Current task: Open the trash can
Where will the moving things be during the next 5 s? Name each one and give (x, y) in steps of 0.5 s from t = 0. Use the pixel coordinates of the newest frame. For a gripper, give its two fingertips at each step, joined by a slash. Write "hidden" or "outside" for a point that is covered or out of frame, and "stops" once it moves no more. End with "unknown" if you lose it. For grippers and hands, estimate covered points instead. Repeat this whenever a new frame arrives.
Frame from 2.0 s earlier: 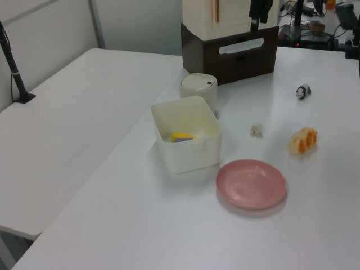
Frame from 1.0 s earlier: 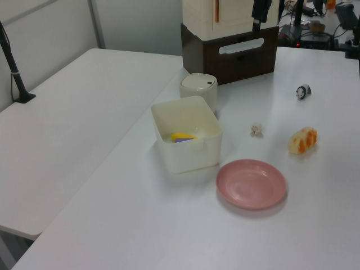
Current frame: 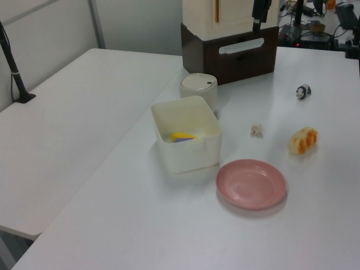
gripper: (263, 23)/(256, 31) (264, 23)/(259, 31) (264, 23)/(259, 31) (260, 33)/(259, 35) (240, 52)/(240, 52) (210, 65)/(210, 65) (208, 69)/(208, 69) (209, 76)/(209, 76) (210, 76)/(210, 76) (211, 81)/(211, 81) (212, 81)/(212, 81)

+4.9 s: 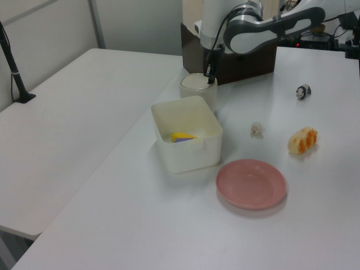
gripper: (211, 81)/(211, 81) (212, 81)/(212, 81) (216, 59)/(216, 59) (237, 37)/(237, 37) (250, 27)/(250, 27) (258, 28)/(258, 28) (259, 33)/(259, 33) (261, 31)/(258, 35) (256, 33)/(252, 42) (258, 32)/(253, 40) (262, 28)/(253, 35)

